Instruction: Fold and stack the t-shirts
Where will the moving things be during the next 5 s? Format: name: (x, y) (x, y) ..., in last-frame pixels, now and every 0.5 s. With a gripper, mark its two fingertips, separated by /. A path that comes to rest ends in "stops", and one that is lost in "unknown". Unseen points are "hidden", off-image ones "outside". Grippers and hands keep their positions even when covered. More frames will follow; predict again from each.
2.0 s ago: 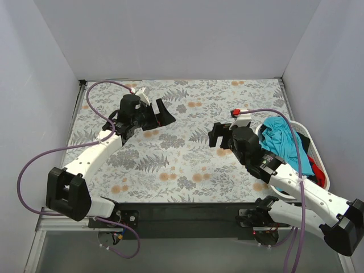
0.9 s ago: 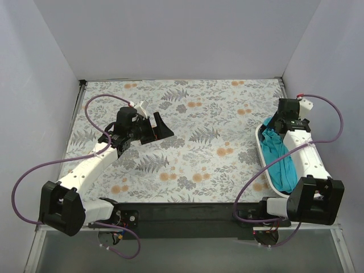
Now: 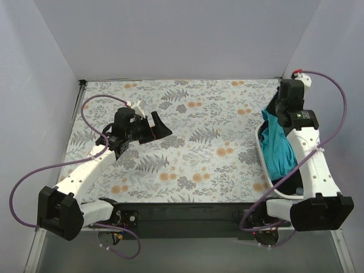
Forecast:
turquoise t-shirt: (281, 144) (206, 101) (185, 124) (188, 132) (192, 137) (192, 137) (192, 137) (198, 139) stops
robot's left gripper: (157, 136)/(172, 132) (136, 121)/(151, 111) (131, 121)/(145, 110) (141, 150)/(150, 140) (144, 150)/(152, 141) (143, 149)/(151, 140) (145, 150)/(152, 142) (155, 149)/(161, 142) (160, 153)/(163, 149) (166, 165)/(171, 162) (165, 164)/(172, 160)
robot's right gripper: (272, 106)/(272, 106) (187, 70)/(187, 70) (216, 85)/(218, 85) (196, 135)/(207, 133) (169, 149)/(179, 145) (169, 148)/(174, 146) (178, 146)/(178, 146) (207, 137)/(207, 137) (212, 143)/(212, 143) stops

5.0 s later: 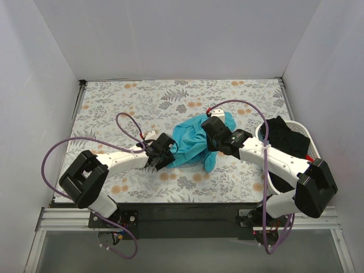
turquoise t-shirt: (200, 140) (200, 140) (198, 140) (190, 140) (188, 131) (201, 113) (187, 116) (171, 69) (176, 88) (180, 109) (177, 116)
robot's left gripper: (165, 164)/(171, 160) (169, 164)/(171, 162) (154, 156)/(155, 155) (140, 148)/(140, 147) (129, 110)/(130, 110) (97, 82)/(97, 81) (119, 65)/(120, 64) (106, 32)/(106, 32) (99, 61)/(100, 60) (119, 127)/(120, 126) (112, 138)/(112, 137)
robot's right gripper: (211, 144)/(211, 144) (211, 144)/(211, 144) (209, 149)/(211, 149) (208, 159)/(208, 159) (225, 106)/(225, 106) (291, 71)/(291, 71) (245, 45)/(245, 45) (228, 15)/(228, 15) (233, 60)/(233, 60) (227, 140)/(227, 140) (229, 154)/(229, 154)

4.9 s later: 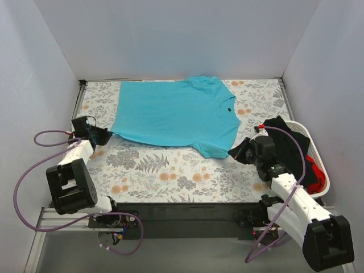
turquoise t-shirt: (177, 115) (176, 119) (176, 118) (176, 118) (176, 118) (174, 124) (173, 122) (173, 118) (173, 115) stops
robot's left gripper: (112, 133)/(112, 132) (107, 149)/(109, 141) (110, 158)/(112, 153) (110, 155)/(111, 152) (110, 153)/(110, 152) (104, 157)/(105, 156) (106, 148)/(106, 147) (108, 135)/(109, 134) (108, 130)/(109, 129) stops
robot's right gripper: (229, 151)/(229, 151) (226, 161)/(226, 161) (225, 156)/(225, 156) (225, 152)/(225, 152) (224, 151)/(224, 151) (217, 164)/(217, 164) (211, 142)/(211, 142) (214, 123)/(214, 123) (215, 115)/(215, 115) (217, 112)/(217, 112) (221, 112)/(221, 112)

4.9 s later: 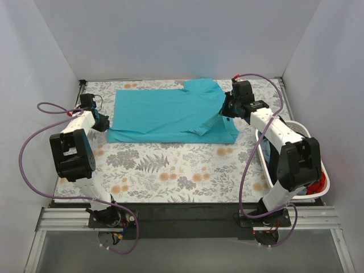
robot's left gripper: (107, 128)/(108, 127) (107, 127)/(107, 126) (108, 120)/(108, 119) (111, 125)/(112, 123) (109, 123)/(112, 116) (109, 137)/(112, 130) stops
robot's right gripper: (220, 112)/(220, 112) (226, 114)/(226, 114) (227, 114)/(227, 114) (226, 116)/(226, 116) (223, 110)/(223, 110) (221, 109)/(221, 109) (219, 107)/(223, 108) (205, 126)/(213, 127) (199, 127)/(207, 128) (194, 115)/(200, 115) (188, 109)/(193, 109)

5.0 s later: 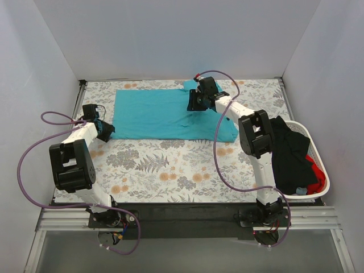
robot's right gripper: (187, 110)/(192, 109) (189, 109)/(193, 108) (190, 112)/(195, 112) (193, 114)/(193, 114) (190, 114)/(190, 114) (191, 114)/(200, 113) (221, 142)/(229, 142) (226, 142)/(233, 144) (228, 141)/(235, 144) (229, 143)/(236, 145) (228, 136)/(235, 139)

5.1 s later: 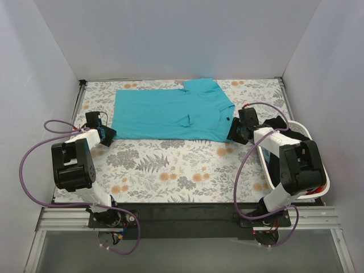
turquoise t-shirt: (174, 113) (174, 113) (174, 112) (173, 117) (171, 133) (172, 140) stops
robot's left gripper: (112, 140)/(115, 135) (112, 140)/(115, 134) (114, 139)/(114, 137) (109, 143)/(109, 142) (100, 158)/(101, 157) (91, 152)/(97, 139) (103, 115)/(110, 108) (108, 114)/(114, 110) stops
robot's right gripper: (228, 137)/(235, 140) (230, 140)/(236, 142) (232, 138)/(232, 138) (233, 138)/(233, 138) (237, 159)/(237, 159) (229, 155)/(246, 160) (216, 103)/(229, 104) (211, 94)/(222, 94) (208, 98)/(219, 98) (205, 98)/(213, 99) (204, 99)/(208, 100)

